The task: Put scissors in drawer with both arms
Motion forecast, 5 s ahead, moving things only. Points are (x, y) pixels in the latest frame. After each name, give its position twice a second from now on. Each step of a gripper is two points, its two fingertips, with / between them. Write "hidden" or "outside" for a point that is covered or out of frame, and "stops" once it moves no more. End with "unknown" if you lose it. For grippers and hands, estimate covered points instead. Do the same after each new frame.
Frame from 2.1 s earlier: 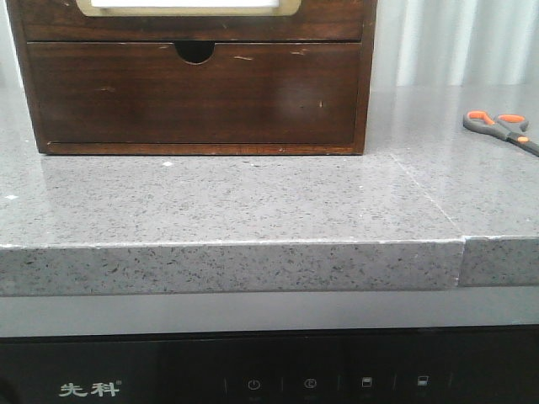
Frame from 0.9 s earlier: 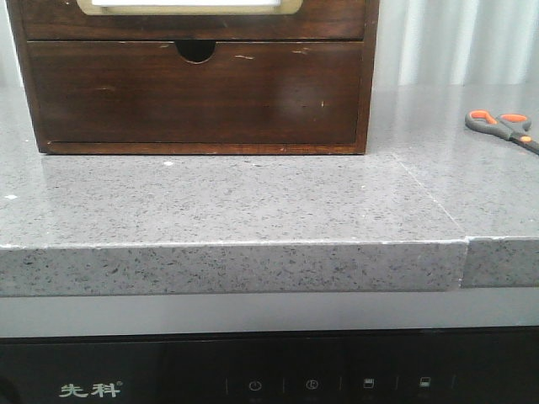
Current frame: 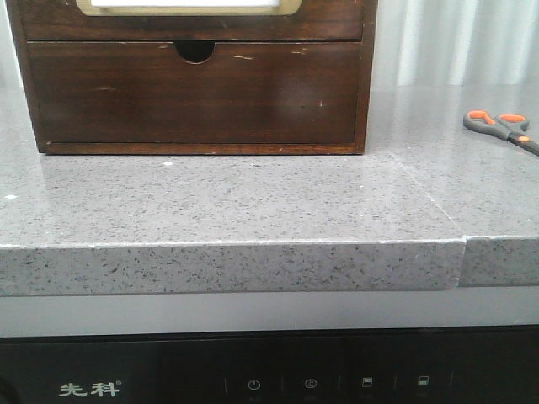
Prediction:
wooden drawer with white handle: (190, 15) (190, 15) (190, 15) (190, 15) (190, 15) (190, 15) (190, 15) (190, 15) (189, 17) (197, 15) (203, 23)
left gripper: outside outside outside outside (84, 62)/(81, 58) (95, 49)/(91, 41) (113, 26)/(109, 12) (121, 15)/(117, 0) (86, 12)/(83, 0) outside outside

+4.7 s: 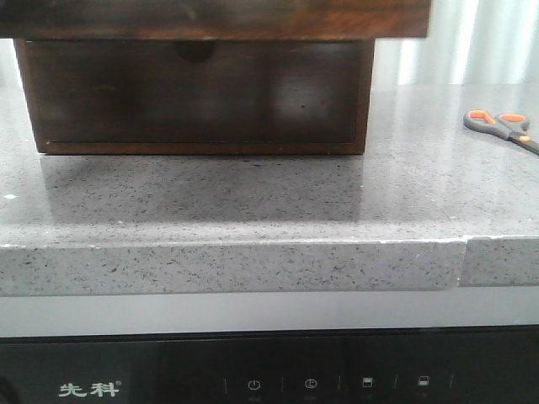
wooden drawer with white handle: (202, 13) (203, 29) (204, 42) stops
right gripper: outside outside outside outside outside outside outside (509, 133)/(537, 130) (504, 146)/(537, 140) (515, 146)/(532, 145) outside

